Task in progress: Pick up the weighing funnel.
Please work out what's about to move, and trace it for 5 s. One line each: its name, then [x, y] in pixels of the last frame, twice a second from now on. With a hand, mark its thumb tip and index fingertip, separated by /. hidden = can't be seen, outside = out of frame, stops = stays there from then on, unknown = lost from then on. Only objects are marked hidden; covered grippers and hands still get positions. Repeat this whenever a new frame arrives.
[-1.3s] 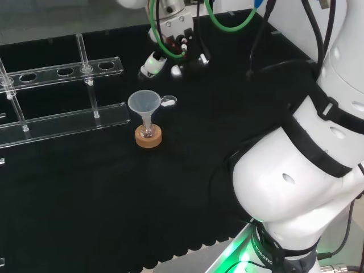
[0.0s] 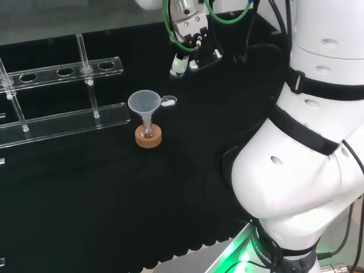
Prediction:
white and black robot hand: [175, 77]/[173, 72] [171, 87]/[170, 81] [168, 98]/[167, 91] [166, 104]/[165, 96] [166, 107]/[165, 99] [168, 109]/[167, 100] [170, 109]/[168, 100] [169, 110]/[168, 101] [169, 111]/[168, 101] [170, 112]/[169, 102] [172, 113]/[169, 102]

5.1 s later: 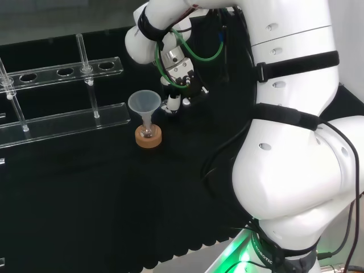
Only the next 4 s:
small glass weighing funnel with white powder: [163, 104] [163, 104] [163, 104] [163, 104] [163, 104] [163, 104] [167, 93] [171, 81] [176, 68]
white and black robot hand: [172, 113]/[169, 102] [172, 113]/[169, 102] [171, 113]/[169, 102] [169, 114]/[168, 102] [168, 114]/[167, 103] [168, 114]/[167, 103] [172, 104]/[171, 93] [178, 91]/[177, 81] [183, 79]/[182, 68]

